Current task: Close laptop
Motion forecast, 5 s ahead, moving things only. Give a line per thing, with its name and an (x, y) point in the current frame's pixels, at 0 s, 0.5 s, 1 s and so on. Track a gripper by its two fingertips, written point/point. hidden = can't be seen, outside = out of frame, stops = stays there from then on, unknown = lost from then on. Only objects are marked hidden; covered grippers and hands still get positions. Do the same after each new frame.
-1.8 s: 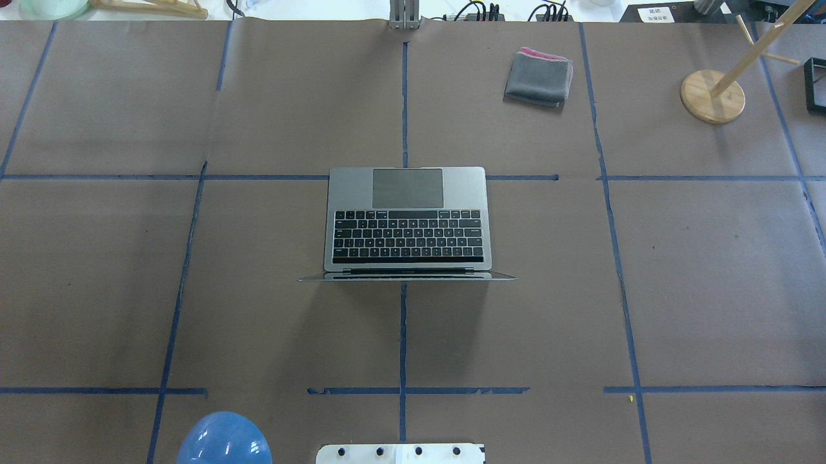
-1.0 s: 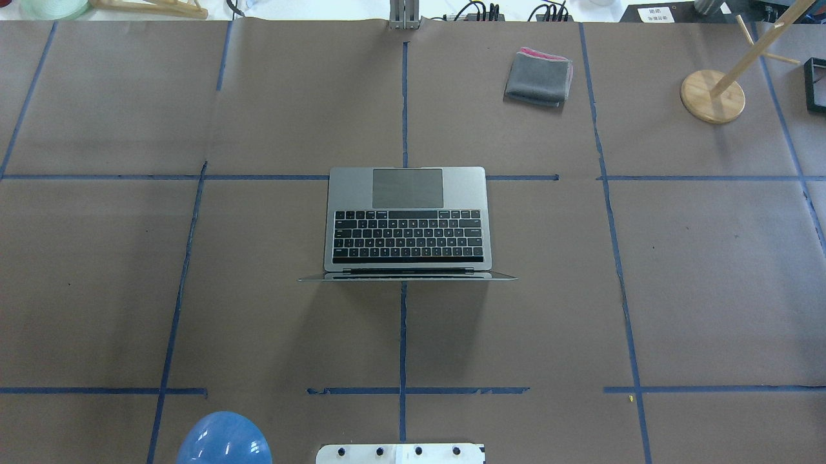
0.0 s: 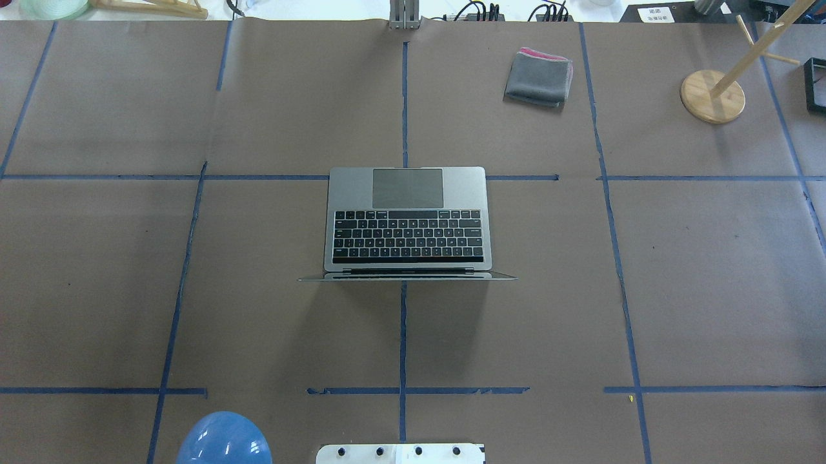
robot's left gripper: outside outside outside outside/(55, 134) (167, 201)/(222, 180) (283, 272)/(303, 267) (342, 314)/(342, 314) (351, 316)/(352, 316) (355, 310)/(355, 310) (360, 298)/(361, 298) (358, 256)/(358, 256)
robot's right gripper: outside outside outside outside (739, 191)/(773, 199) (646, 254)/(648, 254) (564, 294)/(564, 294) (516, 324)/(516, 324) (492, 325)/(492, 325) (485, 289)/(485, 289) (486, 257)/(486, 257)

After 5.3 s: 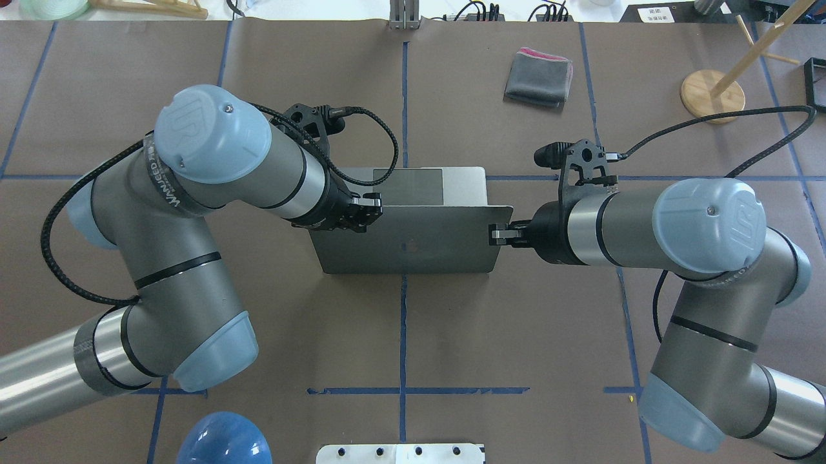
robot's left gripper: (362, 227)/(362, 227) (361, 197)/(362, 196) (361, 184)/(361, 184) (363, 176)/(363, 176) (359, 178)/(359, 178) (360, 178)/(360, 178) (359, 183)/(359, 183) (361, 183)/(363, 182) (332, 164)/(364, 157) (270, 145)/(316, 136) (156, 121)/(207, 121)
robot's right gripper: (490, 236)/(490, 236) (473, 209)/(473, 209) (462, 187)/(462, 187) (454, 178)/(454, 178) (450, 177)/(450, 177) (446, 169)/(446, 169) (445, 157)/(445, 157) (450, 141)/(454, 142) (486, 123)/(524, 133) (615, 157)/(663, 156) (805, 195)/outside

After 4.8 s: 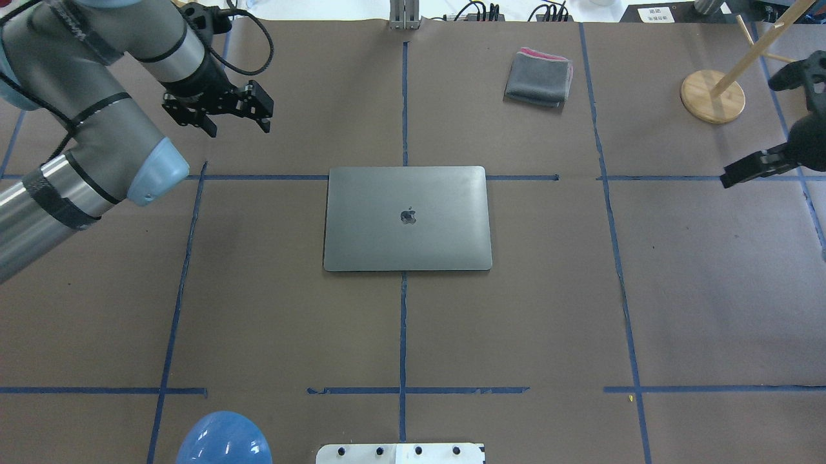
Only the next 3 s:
robot's left gripper: (215, 132)/(264, 129) (66, 112)/(119, 115) outside outside outside outside outside
robot's right gripper: (723, 182)/(772, 169) outside outside outside outside outside outside

